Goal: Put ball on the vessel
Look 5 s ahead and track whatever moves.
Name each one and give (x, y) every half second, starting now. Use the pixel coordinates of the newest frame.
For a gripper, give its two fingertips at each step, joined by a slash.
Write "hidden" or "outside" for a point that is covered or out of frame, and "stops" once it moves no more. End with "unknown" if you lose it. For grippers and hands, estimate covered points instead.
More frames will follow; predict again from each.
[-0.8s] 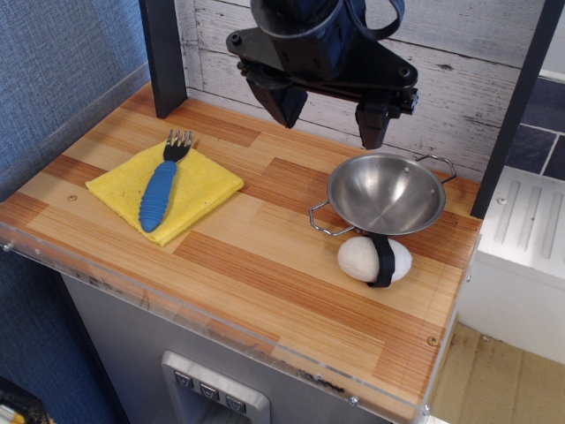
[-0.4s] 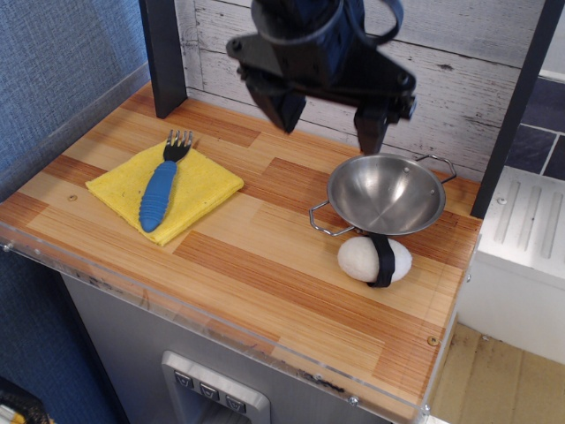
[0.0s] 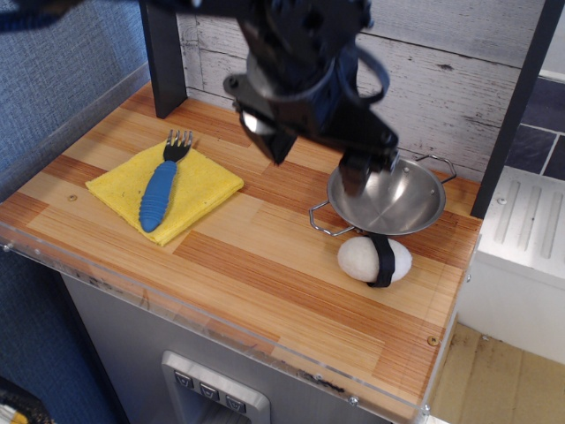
white egg-shaped ball with black band: (374, 261) (374, 261) (374, 261) (376, 260) (380, 260) (384, 257) (385, 255) (388, 197) (391, 140) (390, 155) (390, 185)
black robot gripper: (277, 163)/(352, 193) (281, 213)/(349, 243) (291, 252)/(355, 283) (315, 265)/(374, 294) (343, 271)/(394, 298) (353, 272)/(392, 293) (352, 270)/(394, 290) (355, 212)/(397, 227) (358, 154)/(398, 164) (358, 168)/(396, 178) (359, 196)/(396, 207)

